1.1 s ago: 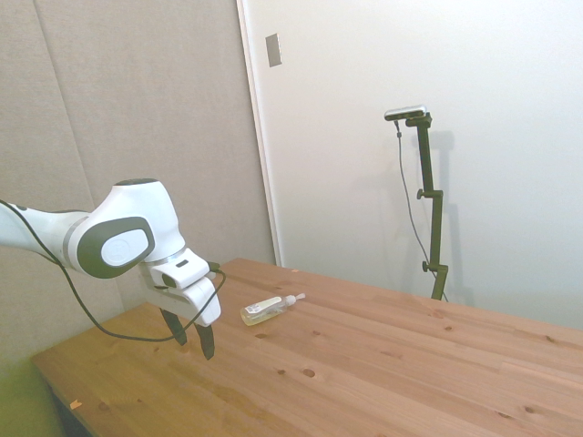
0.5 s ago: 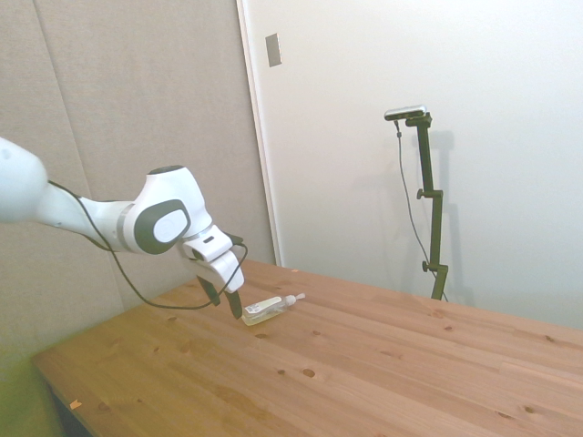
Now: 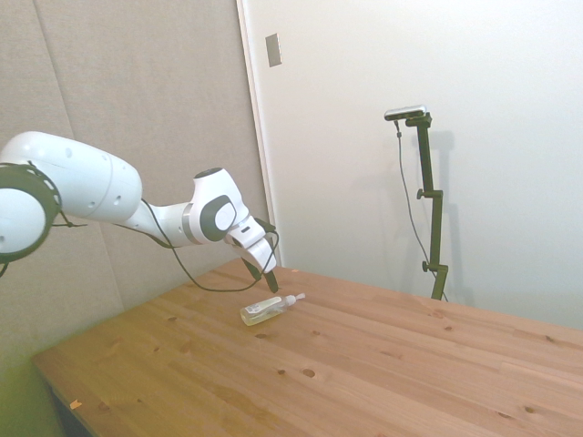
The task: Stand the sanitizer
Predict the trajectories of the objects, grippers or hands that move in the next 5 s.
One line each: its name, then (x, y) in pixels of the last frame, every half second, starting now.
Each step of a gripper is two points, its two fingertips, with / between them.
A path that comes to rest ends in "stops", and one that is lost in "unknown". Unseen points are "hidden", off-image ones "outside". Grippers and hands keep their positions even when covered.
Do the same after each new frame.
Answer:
clear sanitizer pump bottle: (269, 309) (269, 309) (269, 309) (269, 309) (271, 306) (281, 292) (290, 282) (291, 288) (287, 294) stops
gripper: (274, 288)/(259, 277) (296, 292)/(283, 281) (301, 301)/(288, 290) (303, 303)/(292, 293) (300, 302)/(295, 297) (306, 288)/(305, 286) (302, 249)/(301, 248) (293, 262)/(291, 260) (289, 267)/(287, 265) (286, 273)/(282, 267) (269, 296)/(258, 285)

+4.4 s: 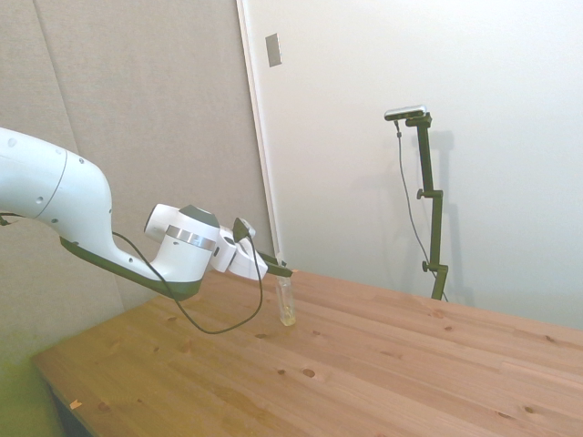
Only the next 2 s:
gripper: (288, 271)/(283, 266) (275, 288)/(267, 279) (246, 312)/(230, 303) (226, 320)/(202, 316) (220, 327)/(195, 324)

